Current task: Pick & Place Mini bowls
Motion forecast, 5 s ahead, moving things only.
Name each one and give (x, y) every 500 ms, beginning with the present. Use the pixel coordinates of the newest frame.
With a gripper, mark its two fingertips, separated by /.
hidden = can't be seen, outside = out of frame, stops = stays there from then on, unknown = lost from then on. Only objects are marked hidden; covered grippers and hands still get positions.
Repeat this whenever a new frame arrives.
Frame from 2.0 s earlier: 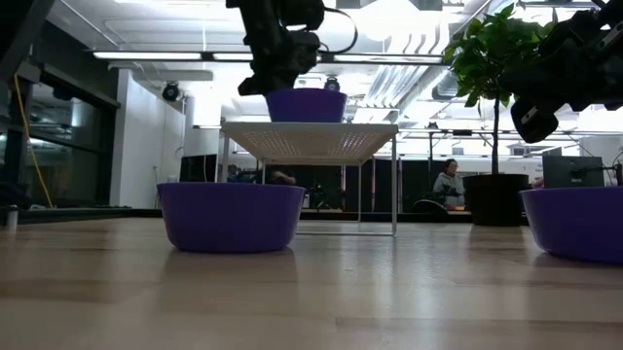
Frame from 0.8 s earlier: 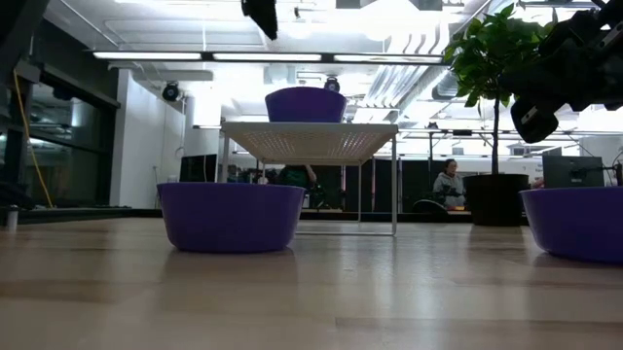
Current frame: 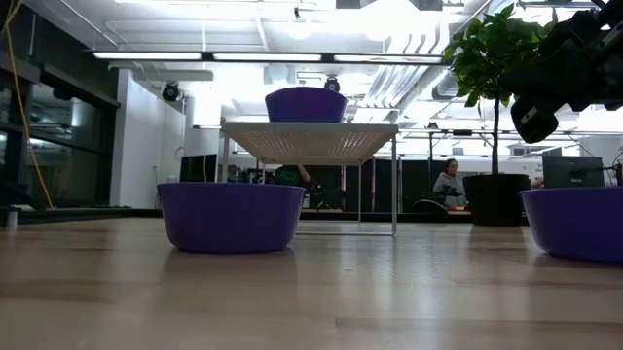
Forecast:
purple mini bowl: (231, 217) (231, 217) (231, 217) (231, 217) (231, 217) (232, 216) (247, 168) (279, 73) (302, 17) (305, 36) (308, 54)
robot's left gripper: outside (215, 62)/(182, 45) (217, 135)/(183, 124) (213, 176)/(184, 173) (212, 232)/(183, 237) (195, 236)/(183, 237) (205, 185)/(204, 185) (251, 20)/(250, 19) (296, 10)/(296, 10) (300, 47)/(300, 47) (300, 57)/(300, 57)

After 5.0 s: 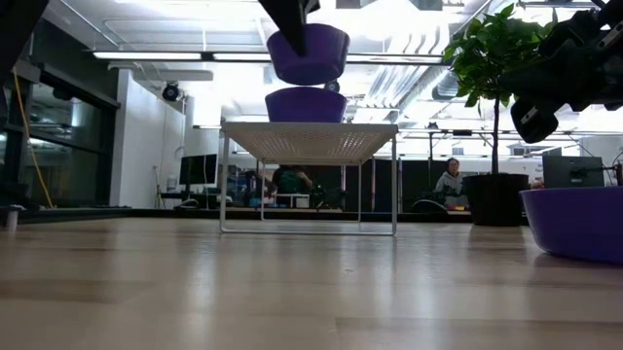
purple mini bowl: (308, 54) (311, 70) (312, 85) (307, 91) (309, 93) (309, 100) stops
robot's left gripper: (300, 57)/(300, 57) (304, 71)/(304, 71) (309, 92)/(309, 92) (305, 95)/(304, 95) (311, 84)/(310, 82) (311, 58)/(310, 55) (344, 28)/(343, 21) outside outside outside outside

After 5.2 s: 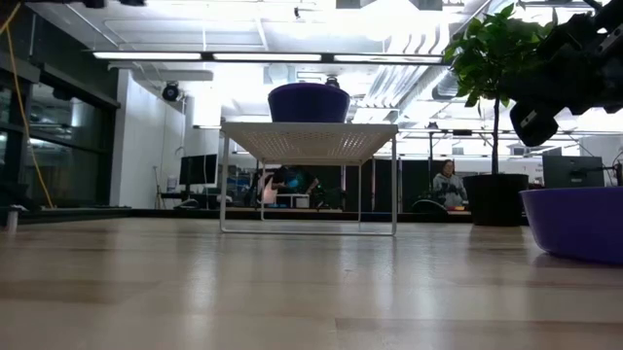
robot's left gripper: outside outside (155, 50)/(148, 53) (161, 89)/(156, 95) (159, 97)/(151, 95) (166, 101)/(163, 96) stops

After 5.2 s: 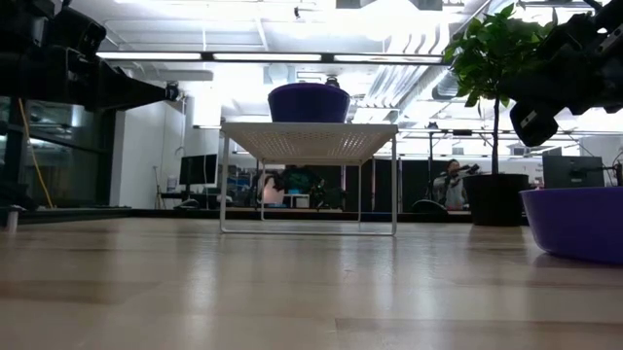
robot's right gripper: (499, 89)/(499, 89) (502, 88)/(502, 88) (519, 57)/(519, 57) (581, 80)/(581, 80) outside (618, 158)/(588, 166) (587, 182)/(579, 183) outside outside outside outside

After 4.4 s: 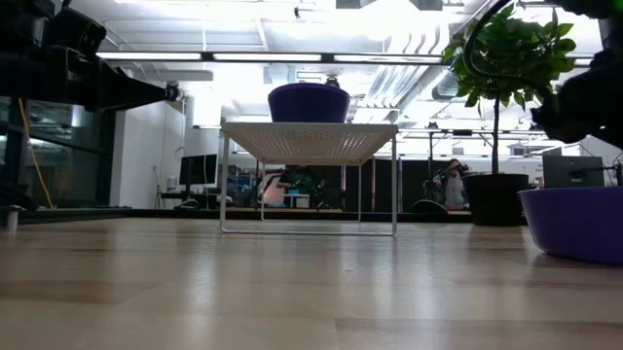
purple mini bowl: (599, 225) (599, 225) (615, 224) (527, 133) (439, 42) (344, 26) (315, 69) (315, 87) (314, 97) stops
robot's right gripper: outside outside outside outside (482, 58)/(482, 58) (366, 38)/(366, 38) (343, 79)/(343, 79) (342, 97)/(342, 97) (338, 98)/(341, 101) (335, 46)/(344, 55) (305, 28)/(310, 35)

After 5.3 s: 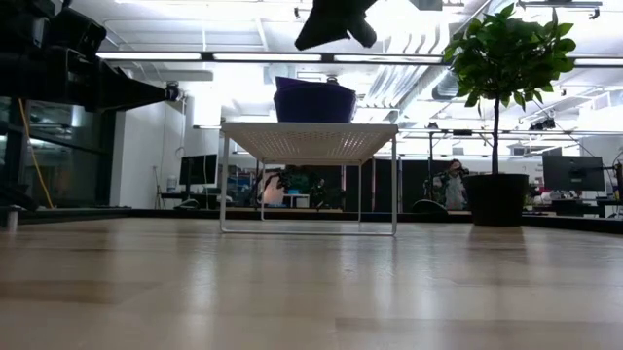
robot's right gripper: (297, 45)/(297, 46) (282, 68)/(283, 68) (278, 83)/(278, 83) (288, 29)/(288, 29) (445, 62)/(445, 62) (515, 104)/(515, 104) (528, 95)/(528, 95) (525, 102)/(525, 102) (513, 83)/(513, 83) stops

